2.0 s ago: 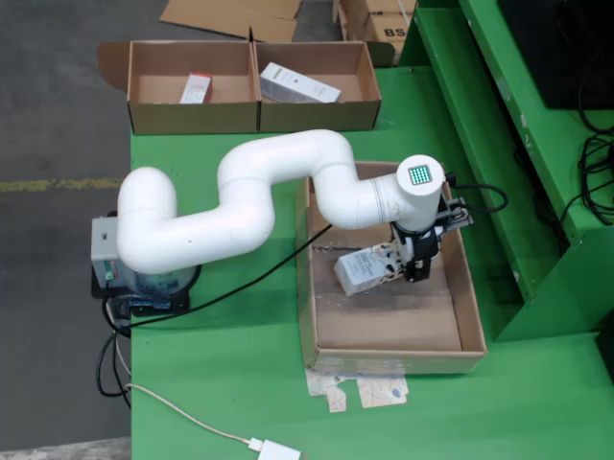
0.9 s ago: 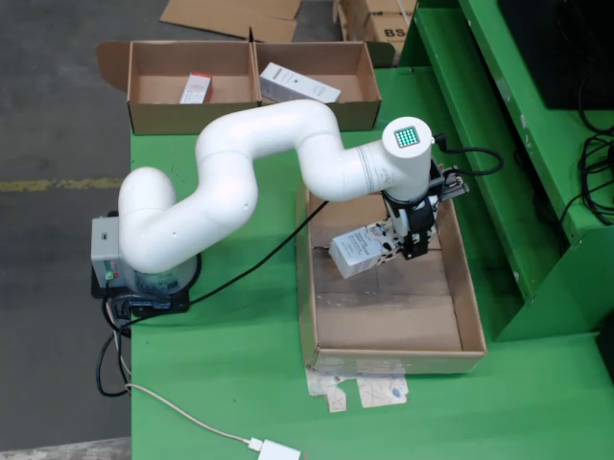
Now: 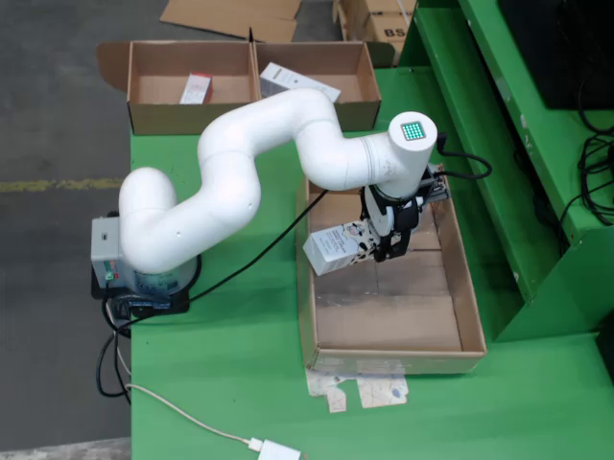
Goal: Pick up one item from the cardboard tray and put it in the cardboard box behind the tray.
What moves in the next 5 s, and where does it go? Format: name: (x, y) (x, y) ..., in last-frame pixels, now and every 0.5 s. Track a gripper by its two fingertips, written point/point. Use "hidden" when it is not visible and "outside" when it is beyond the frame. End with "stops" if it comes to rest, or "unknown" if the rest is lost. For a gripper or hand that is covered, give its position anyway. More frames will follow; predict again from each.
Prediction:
white carton with black spots: (352, 242) (388, 218) (390, 214) (392, 210) (394, 205) (387, 197) (376, 187) (371, 177) (348, 174) (339, 161) (332, 140)
black two-finger gripper: (388, 257)/(379, 224) (420, 229)/(406, 197) (422, 224)/(407, 192) (424, 219)/(409, 187) (426, 212)/(411, 181) (420, 202)/(402, 172) (410, 190)/(388, 162) (407, 178)/(381, 152) (380, 175)/(353, 151) (369, 160)/(341, 137) (363, 135)/(330, 116)

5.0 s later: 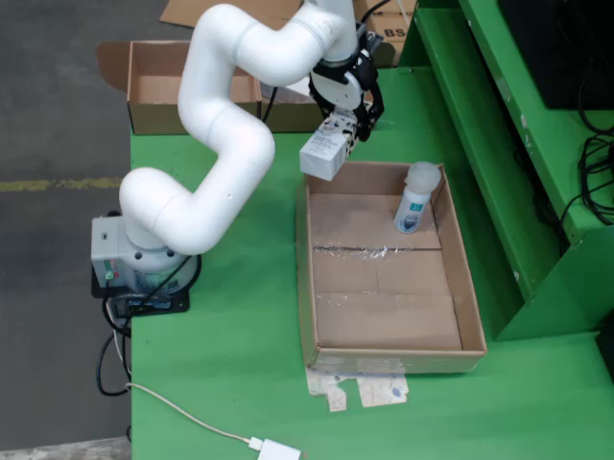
white carton with black spots: (332, 140) (324, 128) (319, 115) (318, 104) (330, 89) (342, 68) (330, 35) (328, 29) (329, 44) (332, 59) (335, 76)
black two-finger gripper: (363, 135)/(330, 116) (354, 122)/(319, 106) (347, 108)/(310, 95) (343, 95)/(305, 86) (349, 76)/(311, 77) (355, 48)/(318, 61) (341, 13)/(307, 27) (339, 7)/(305, 20) (339, 21)/(307, 35) (342, 35)/(310, 50) (344, 52)/(314, 66)

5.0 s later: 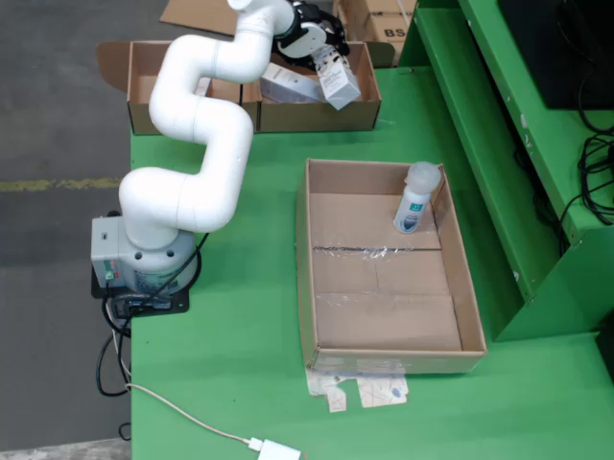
white carton with black spots: (335, 76) (337, 78) (337, 78) (337, 78) (338, 78) (344, 80) (349, 83) (354, 84) stops
black two-finger gripper: (344, 52)/(314, 66) (346, 55)/(316, 71) (346, 55)/(316, 71) (346, 55)/(316, 71) (347, 53)/(315, 72) (351, 48)/(310, 74) (355, 42)/(304, 77) (358, 37)/(300, 80) (358, 37)/(300, 80) (358, 37)/(300, 80) (378, 36)/(320, 79)

